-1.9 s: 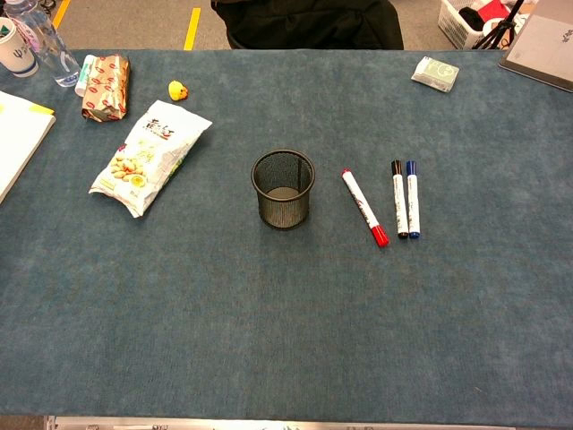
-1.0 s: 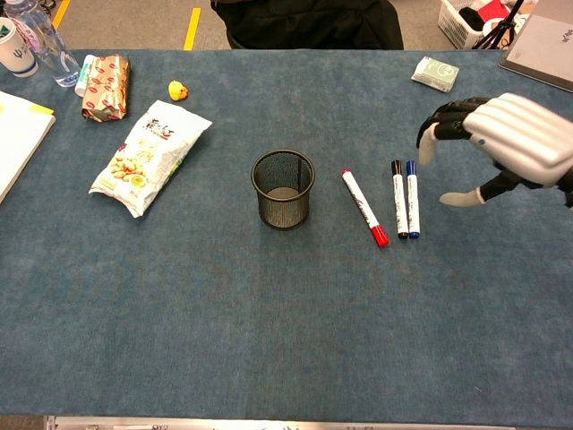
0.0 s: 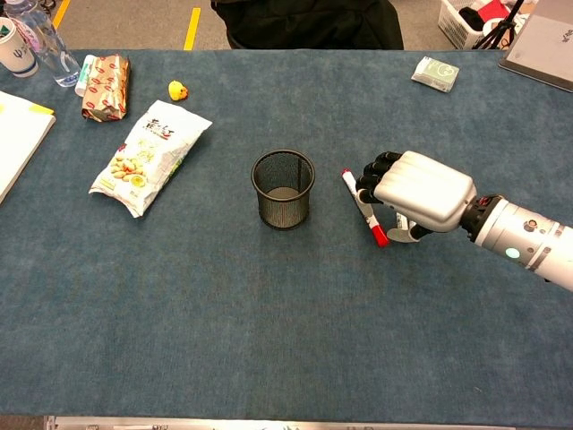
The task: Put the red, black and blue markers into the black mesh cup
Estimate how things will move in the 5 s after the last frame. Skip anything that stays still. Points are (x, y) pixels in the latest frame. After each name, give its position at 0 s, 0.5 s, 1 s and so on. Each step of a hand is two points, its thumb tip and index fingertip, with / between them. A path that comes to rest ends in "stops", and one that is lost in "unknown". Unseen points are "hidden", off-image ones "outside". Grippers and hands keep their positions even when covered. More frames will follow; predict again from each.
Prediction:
red marker: (365, 207) (363, 206) (358, 205) (359, 206) (372, 205) (369, 171) (339, 139) (289, 161) (278, 184) (284, 188) (287, 190)
five-fingered robot hand: (389, 234)/(370, 216) (384, 236)/(365, 219) (375, 236)/(357, 221) (374, 235)/(358, 222) (370, 230)/(362, 221) (365, 197)/(358, 185) (341, 152)/(335, 135) (292, 159)/(283, 137) (301, 169)/(277, 123) (378, 180)/(361, 153) (430, 202)/(417, 189)

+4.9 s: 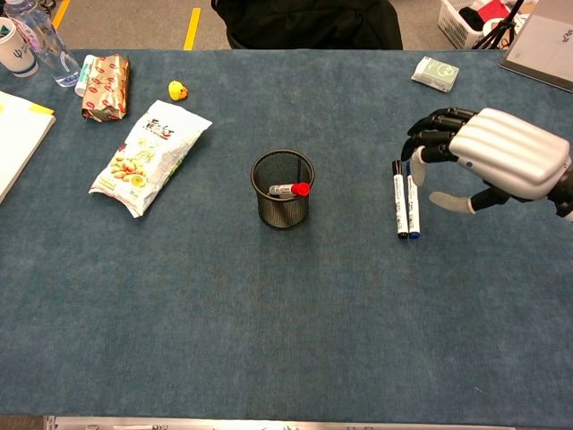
black marker: (399, 199) (399, 199) (399, 199) (398, 199) (394, 198) (389, 197) (389, 197) (387, 197) (378, 195) (378, 196) (384, 197)
five-fingered robot hand: (431, 196)/(418, 185) (428, 227)/(412, 206) (417, 222)/(401, 201) (407, 219)/(391, 199) (393, 216)/(378, 195) (394, 215)/(377, 192) (408, 221)/(390, 199) (393, 224)/(376, 203) (376, 221)/(363, 206) (375, 221)/(363, 209) (375, 218)/(369, 209)

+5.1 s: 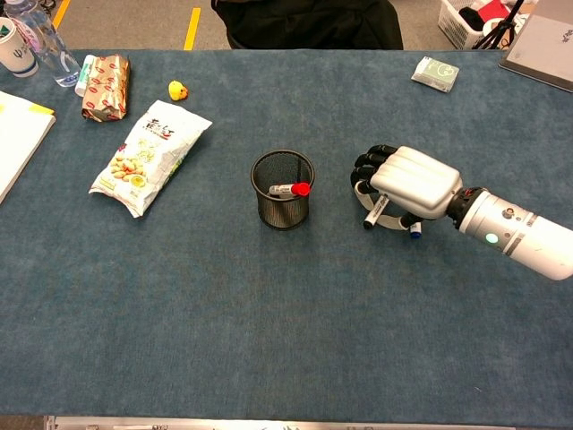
black marker: (385, 197) (367, 164) (316, 118) (284, 148) (278, 172) (277, 189) (278, 194) stops
five-fingered robot hand: (375, 218)/(371, 209) (357, 183)/(355, 168) (314, 122)/(313, 107) (290, 131)/(284, 104) (311, 129)/(290, 67) (384, 153)/(374, 119) (450, 196)/(448, 186) (447, 221)/(431, 203) (427, 226)/(408, 209) (421, 226)/(410, 215) (419, 228)/(412, 219)

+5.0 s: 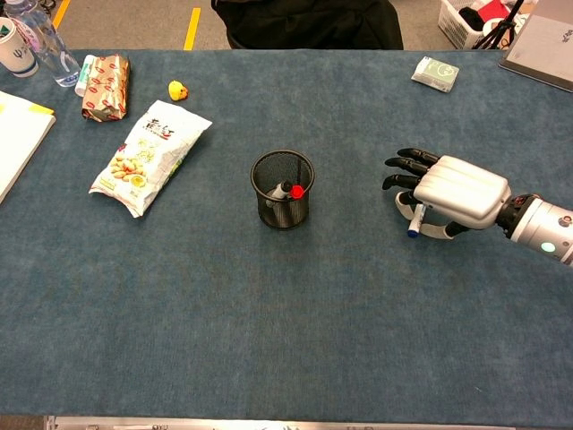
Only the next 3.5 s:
blue marker: (424, 202) (416, 176) (351, 134) (281, 136) (271, 185) stops
five-fingered robot hand: (419, 228)/(412, 219) (411, 199)/(405, 187) (349, 141)/(345, 126) (280, 130)/(278, 114) (269, 155)/(245, 102) (344, 126)/(322, 47) (560, 131)/(557, 72) outside

